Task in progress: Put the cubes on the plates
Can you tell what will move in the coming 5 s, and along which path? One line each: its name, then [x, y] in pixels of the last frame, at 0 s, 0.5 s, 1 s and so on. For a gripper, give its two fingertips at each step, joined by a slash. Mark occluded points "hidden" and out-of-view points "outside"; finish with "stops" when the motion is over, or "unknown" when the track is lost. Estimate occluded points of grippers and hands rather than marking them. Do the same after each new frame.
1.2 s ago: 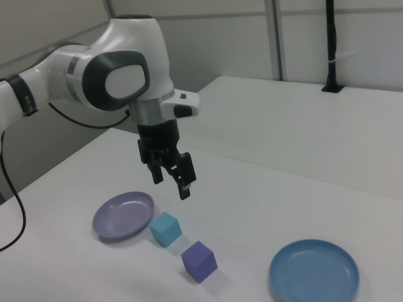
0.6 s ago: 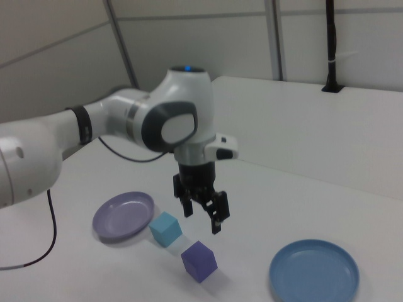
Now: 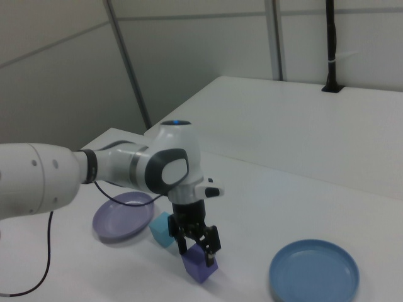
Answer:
purple cube: [199, 262] [202, 263] [181, 242] [129, 192] [127, 201] [126, 206] [126, 208] stops
gripper: [210, 265]/[185, 255] [212, 273]/[191, 263] [203, 243]/[188, 235] [134, 199]/[122, 193] [124, 206]/[114, 202] [126, 208]/[115, 205] [120, 190]/[105, 186] [165, 216]/[151, 211] [172, 231]/[156, 226] [173, 219]/[157, 213] [166, 226]/[150, 220]

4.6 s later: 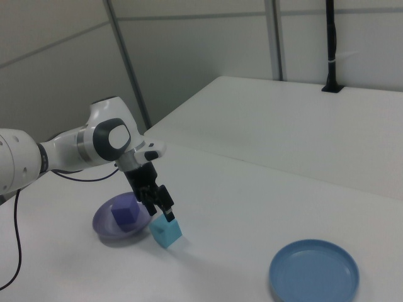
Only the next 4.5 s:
light blue cube: [166, 229] [166, 230] [169, 231] [195, 236] [264, 257] [306, 268] [312, 268] [318, 267] stops
gripper: [171, 220]/[155, 215] [167, 227]/[151, 221] [172, 236]/[157, 230] [196, 233]/[185, 226] [290, 259]/[270, 250] [318, 273]/[297, 264] [323, 263]/[290, 248] [290, 222]/[259, 205] [243, 212]/[219, 196] [192, 201]/[169, 189]

